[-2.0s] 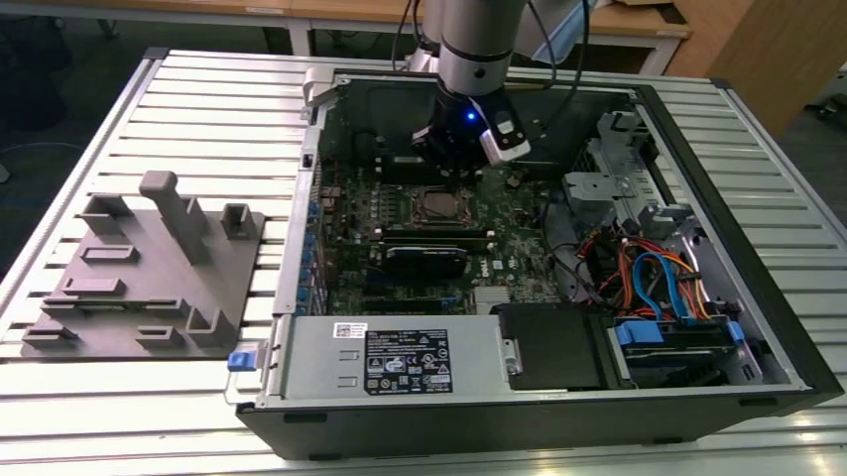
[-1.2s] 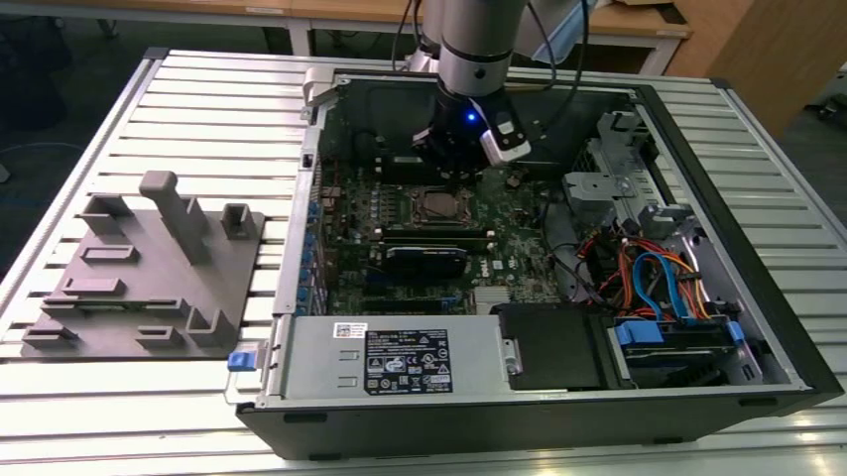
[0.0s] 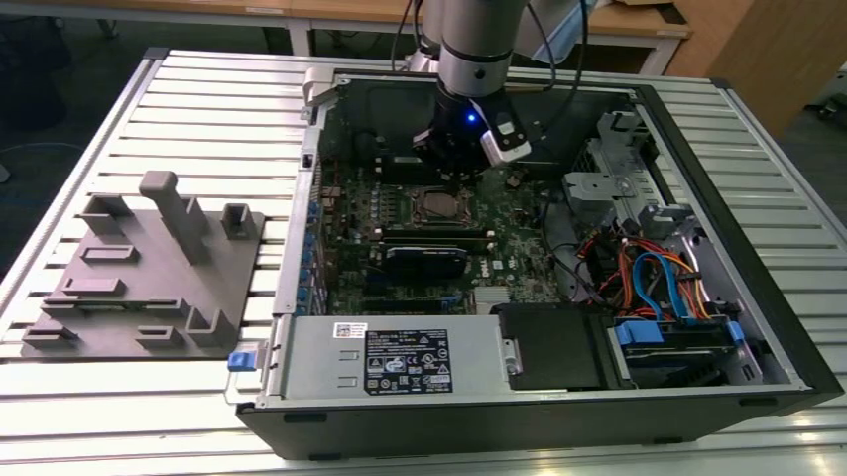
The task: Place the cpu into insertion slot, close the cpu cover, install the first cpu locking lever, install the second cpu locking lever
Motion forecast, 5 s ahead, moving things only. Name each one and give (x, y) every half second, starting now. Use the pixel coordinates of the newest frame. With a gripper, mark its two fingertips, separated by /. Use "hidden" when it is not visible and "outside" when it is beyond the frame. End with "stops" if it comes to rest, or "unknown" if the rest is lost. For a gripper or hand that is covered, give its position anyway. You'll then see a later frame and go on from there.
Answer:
gripper: (451, 199)/(451, 199) (451, 198)/(451, 198) (451, 196)/(451, 196) (452, 195)/(451, 195) (447, 194)/(447, 194) (442, 194)/(442, 194) (439, 193)/(439, 193) stops

